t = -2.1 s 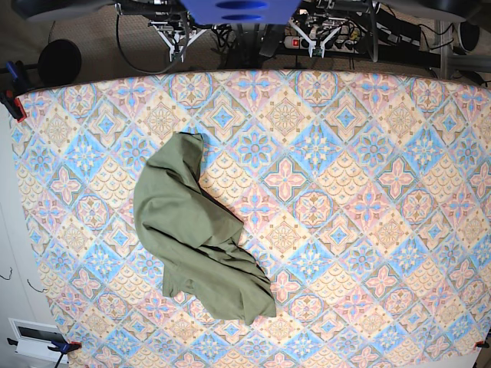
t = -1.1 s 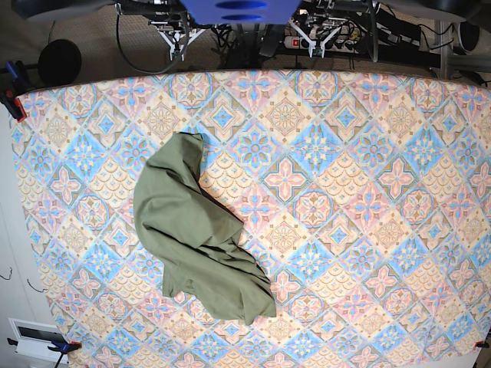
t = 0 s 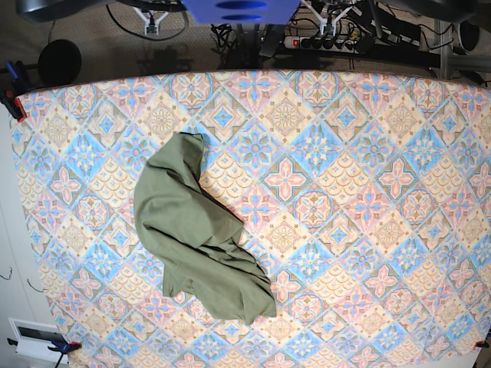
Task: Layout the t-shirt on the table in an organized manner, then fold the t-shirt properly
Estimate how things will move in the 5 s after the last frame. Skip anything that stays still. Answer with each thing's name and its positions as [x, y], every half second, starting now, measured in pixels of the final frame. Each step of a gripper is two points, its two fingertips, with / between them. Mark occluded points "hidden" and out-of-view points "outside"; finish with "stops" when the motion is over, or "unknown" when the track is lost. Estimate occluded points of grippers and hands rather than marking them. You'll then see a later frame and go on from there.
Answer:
robot's left gripper: [326, 2]/[326, 2] [348, 0]/[348, 0] [349, 19]/[348, 18] [343, 57]/[342, 57] [345, 107]/[344, 107] [311, 157]/[304, 156] [310, 163]/[291, 159] [309, 163]/[291, 159] [309, 157]/[291, 153] stops
robot's right gripper: outside outside [90, 2]/[90, 2] [72, 53]/[71, 53] [82, 115]/[82, 115] [119, 200]/[112, 198] [156, 203]/[144, 200] [160, 220]/[159, 220] [159, 210]/[155, 209] [138, 213]/[125, 208] [148, 196]/[124, 186]

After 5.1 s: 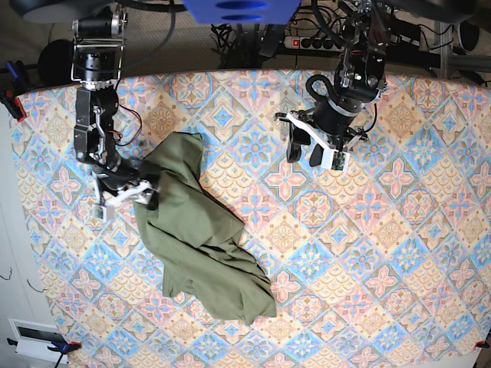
olive green t-shirt: [199, 234] [201, 236] [210, 240] [237, 233] [288, 201] [251, 221] [238, 217] [238, 217] [241, 220] [255, 220] [314, 209]
robot's left gripper: [309, 157]/[290, 153] [309, 157]/[290, 153] [310, 157]/[291, 153] [345, 154]/[327, 153] [380, 139]/[363, 141] [374, 152]/[357, 154] [311, 151]/[290, 145] [291, 168]/[277, 151] [283, 177]/[275, 162] [313, 189]/[313, 189] [440, 207]/[440, 207]
robot's right gripper: [160, 198]/[135, 192] [163, 197]/[161, 197] [168, 224]/[166, 225] [299, 200]/[297, 201] [306, 240]/[304, 241] [198, 288]/[184, 288] [173, 230]/[153, 230] [170, 227]/[150, 227] [170, 227]/[150, 227] [170, 227]/[150, 227] [193, 222]/[173, 225]

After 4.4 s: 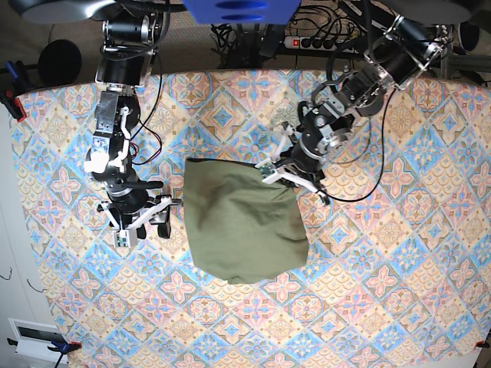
olive green t-shirt: [243, 222] [302, 211] [361, 201] [361, 201] [361, 202] [357, 211] [369, 210] [385, 208] [393, 205] stops
robot's left gripper: [302, 185]/[301, 184] [421, 218]/[420, 218] [454, 174]/[433, 174] [420, 144]/[400, 130] [409, 154]/[394, 137] [425, 186]/[424, 185] outside outside outside outside outside
robot's right gripper: [170, 227]/[150, 227] [183, 224]/[163, 226] [212, 210]/[192, 215] [215, 196]/[196, 202] [214, 196]/[194, 202] [214, 196]/[195, 201] [266, 160]/[248, 172] [301, 172]/[286, 188] [284, 165]/[276, 184] [285, 170]/[278, 189] [309, 164]/[296, 181]

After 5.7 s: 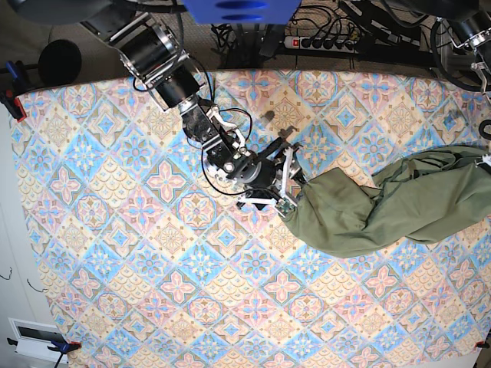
robot's right gripper: [297, 176]/[282, 189] [313, 173]/[298, 186] [307, 177]/[293, 187] [307, 191]/[305, 192] [279, 250]/[277, 250] [251, 243]/[245, 245] [285, 202]/[269, 203] [282, 218]/[266, 218] [289, 212]/[273, 212] [292, 209]/[282, 210] [308, 239]/[307, 240]

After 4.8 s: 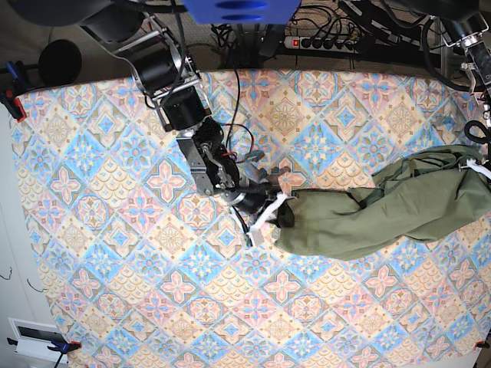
olive green t-shirt: [393, 207] [395, 214] [333, 250] [265, 314] [267, 281] [270, 247] [269, 240] [269, 239] [270, 233] [272, 226] [279, 220]
robot's left gripper: outside outside [466, 302]/[465, 302] outside outside [453, 221]/[452, 221] [421, 170]/[420, 170] [398, 135]/[379, 133] [378, 144]/[364, 145] [427, 164]/[427, 164] [436, 145]/[436, 145]
robot's right gripper: [294, 217]/[293, 217] [298, 261]/[296, 262] [187, 294]/[186, 294] outside [100, 366]/[99, 366] [108, 266]/[107, 266] [113, 215]/[101, 217] [103, 191]/[90, 191] [110, 190]/[97, 190] [112, 188]/[99, 188] [150, 168]/[135, 173]

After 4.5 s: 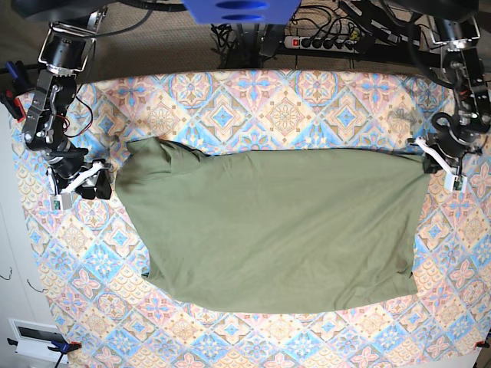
olive green t-shirt: [272, 226] [279, 220] [284, 215] [284, 215] [281, 218] [265, 234] [270, 222] [268, 200] [268, 192] [267, 184] [267, 183]
robot's left gripper: [427, 164]/[427, 164] [436, 145]/[436, 145] [436, 145]/[436, 145] [436, 145]/[436, 145] [434, 144]/[434, 144] [432, 191]/[432, 191] [448, 162]/[448, 162] [447, 148]/[446, 147] [435, 122]/[435, 122] [428, 105]/[421, 103] [442, 96]/[426, 89]
robot's right gripper: [112, 188]/[99, 188] [150, 168]/[135, 173] [128, 156]/[113, 158] [144, 163]/[129, 164] [148, 171]/[146, 171] [96, 215]/[95, 215] [102, 187]/[101, 187] [84, 172]/[83, 172] [108, 132]/[107, 133] [111, 128]/[99, 129] [104, 131]/[90, 136]

